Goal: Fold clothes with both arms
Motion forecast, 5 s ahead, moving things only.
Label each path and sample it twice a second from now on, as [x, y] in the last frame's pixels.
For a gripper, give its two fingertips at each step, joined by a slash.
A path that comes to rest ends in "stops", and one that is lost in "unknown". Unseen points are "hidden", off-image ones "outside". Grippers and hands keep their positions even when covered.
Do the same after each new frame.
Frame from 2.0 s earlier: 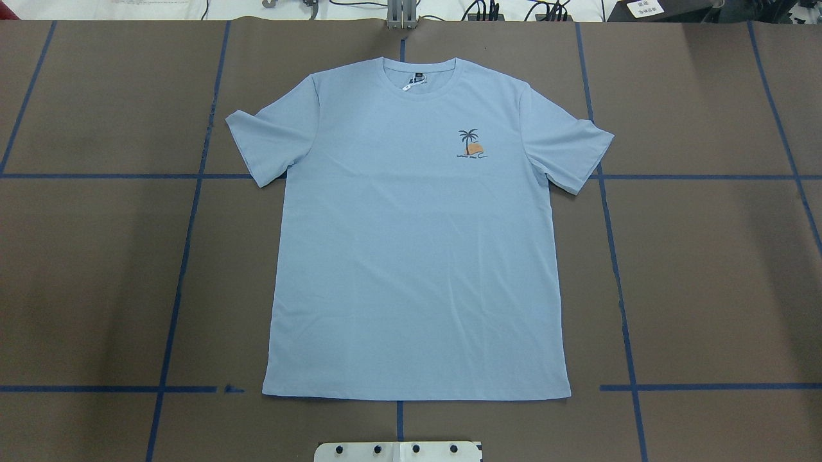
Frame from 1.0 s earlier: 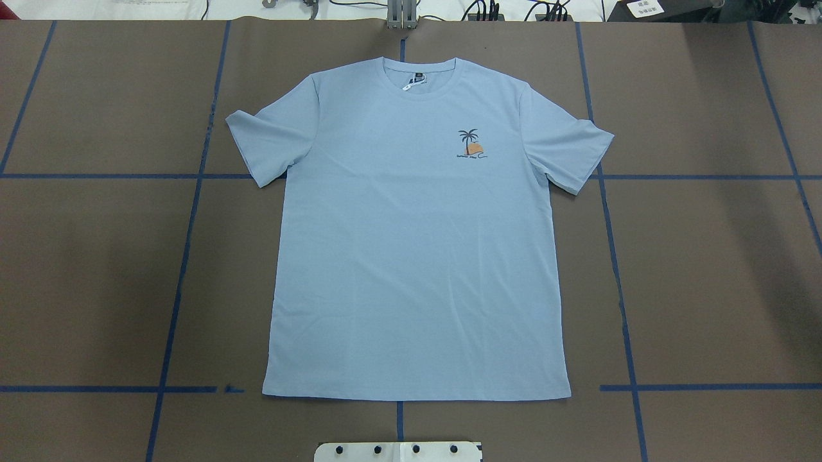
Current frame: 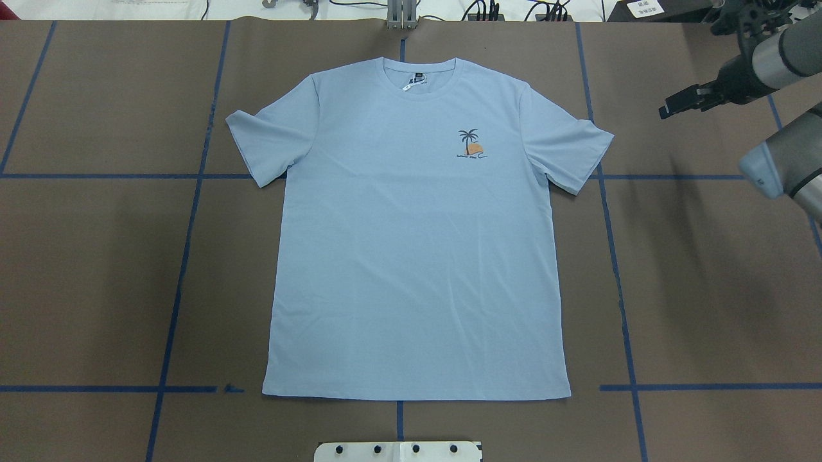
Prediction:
robot's left gripper: outside outside outside outside outside outside outside outside outside/[23, 87] [116, 85]/[160, 89] [189, 107]/[228, 105]
robot's right gripper: [663, 114]/[700, 107] [609, 138]/[646, 131] [595, 140]/[628, 133] [596, 143]/[619, 138] [600, 135]/[601, 135] [572, 125]/[573, 125] [490, 122]/[490, 122] [459, 104]/[461, 104] [444, 100]/[474, 99] [459, 113]/[506, 116] [495, 127]/[543, 130]

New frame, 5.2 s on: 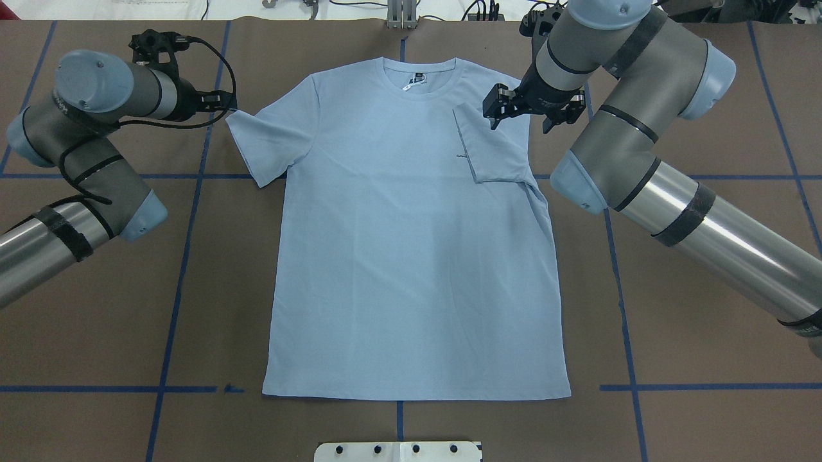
robot's left gripper: [197, 109]/[234, 107] [216, 114]/[247, 113] [222, 117]/[251, 116] [226, 117]/[251, 117] [229, 118]/[250, 119] [240, 118]/[245, 118] [252, 113]/[252, 113] [322, 124]/[322, 124] [365, 111]/[366, 111] [357, 105]/[378, 100] [335, 109]/[377, 99]

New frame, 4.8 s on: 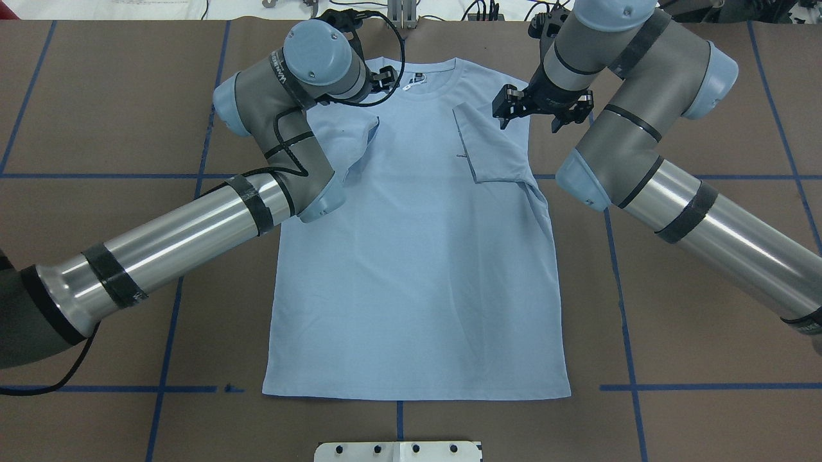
robot's left gripper: [348, 100]/[384, 91] [316, 120]/[360, 113] [261, 139]/[310, 139] [244, 149]/[296, 149] [238, 154]/[290, 154] [237, 154]/[289, 154] [237, 154]/[290, 154] [237, 155]/[290, 155] [238, 156]/[290, 156] [232, 216]/[283, 210] [230, 315]/[281, 302]
robot's right gripper: [505, 126]/[552, 129] [502, 137]/[547, 141] [506, 212]/[552, 220] [529, 302]/[577, 311] [530, 361]/[580, 368] [536, 372]/[583, 379] [547, 381]/[569, 384] [555, 386]/[569, 388] [565, 388]/[566, 388] [554, 383]/[555, 384] [547, 374]/[548, 375]

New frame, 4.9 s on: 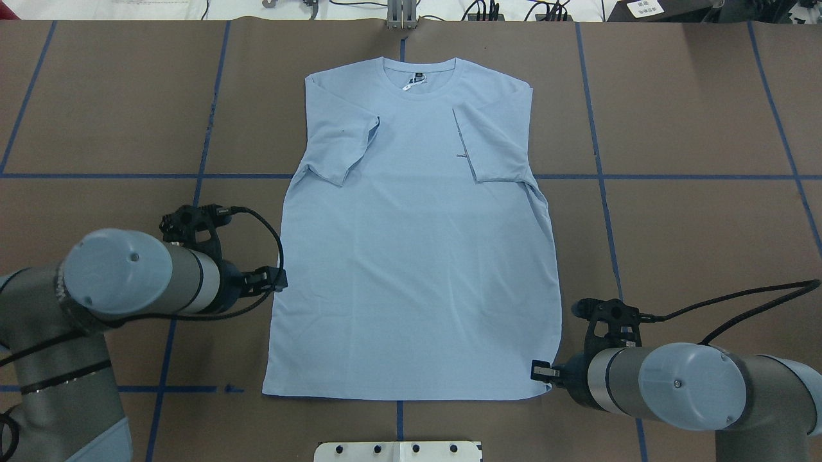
light blue T-shirt: [417, 234] [417, 234] [417, 234] [417, 234] [417, 234] [417, 234] [417, 234] [416, 236] [414, 240] [414, 265] [414, 293]
robot's left gripper: [229, 296]/[280, 285] [241, 367]/[292, 353] [244, 383]/[292, 369] [248, 390]/[290, 377] [253, 389]/[289, 379] [263, 391]/[286, 384] [265, 394]/[286, 388] [276, 391]/[277, 391] [267, 396]/[268, 396] [254, 457]/[255, 457] outside
robot's right gripper: [548, 376]/[549, 376] [546, 370]/[547, 370] [543, 368]/[544, 368] [543, 368]/[544, 368] [545, 365]/[546, 365] [545, 361]/[547, 361] [546, 360]/[547, 360] [546, 359]/[547, 359] [550, 359]/[551, 360] [571, 398]/[572, 399] [611, 461]/[612, 461]

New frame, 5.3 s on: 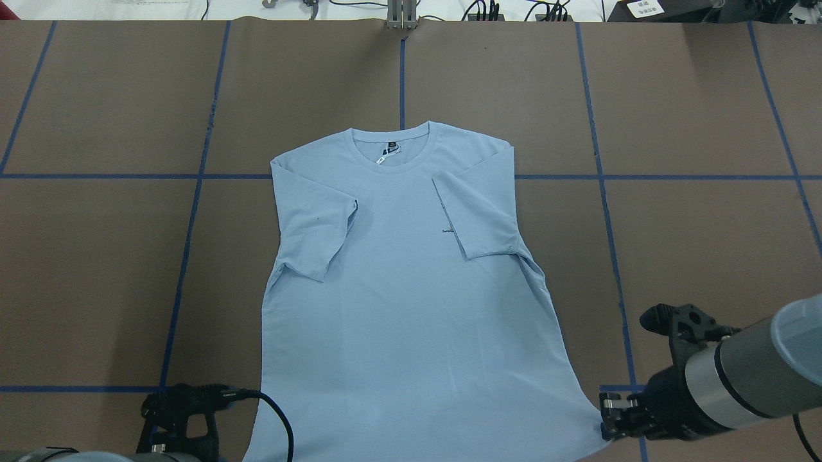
light blue T-shirt: [414, 311] [409, 277] [407, 255] [402, 240] [397, 225] [396, 219] stops
robot's left gripper: outside [239, 403]/[240, 402] [245, 337]/[246, 337] [233, 258]/[234, 257] [237, 203]/[238, 203] [250, 162]/[251, 162] [249, 162]/[250, 162] [254, 159]/[255, 159] [256, 153]/[257, 153] [258, 151]/[259, 151] [260, 151]/[263, 150]
robot's right gripper: [607, 435]/[608, 436] [564, 331]/[565, 332] [546, 246]/[547, 247] [528, 190]/[529, 191] [523, 142]/[524, 142] [511, 130]/[512, 130] [507, 123]/[508, 123] [503, 119]/[504, 120] [510, 120]/[511, 120] [510, 122]/[511, 123] [509, 127]/[512, 129]

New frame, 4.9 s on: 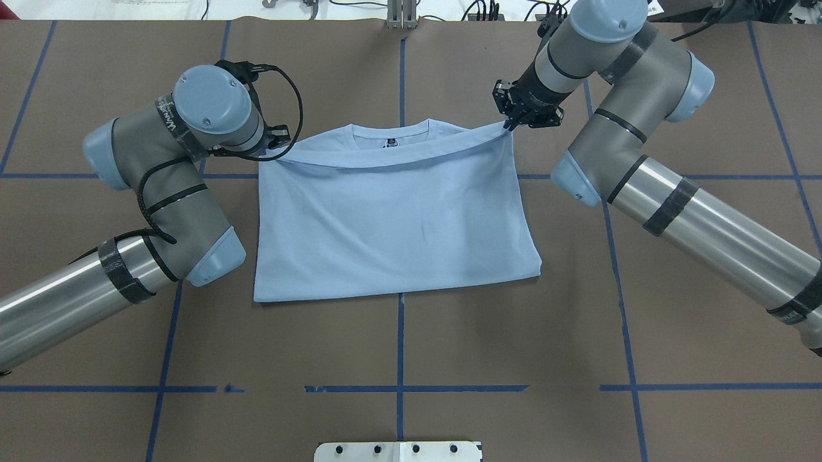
light blue T-shirt: [396, 214] [396, 214] [396, 214] [396, 214] [396, 214] [396, 215] [403, 225] [453, 277] [475, 306] [485, 326] [485, 326]
robot's left gripper: [261, 151]/[262, 150] [243, 151]/[281, 144] [240, 150]/[288, 140] [243, 153]/[292, 148] [235, 161]/[285, 156] [232, 164]/[282, 159] [234, 164]/[284, 162] [226, 165]/[278, 166] [229, 168]/[281, 167] [240, 191]/[291, 188] [268, 283]/[319, 272]
robot's right gripper: [508, 126]/[510, 126] [498, 122]/[523, 133] [502, 171]/[545, 186] [517, 245]/[560, 253] [516, 264]/[557, 270] [527, 271]/[538, 273] [546, 291]/[546, 291] [588, 374]/[589, 374] outside [583, 454]/[618, 452] [548, 342]/[597, 349]

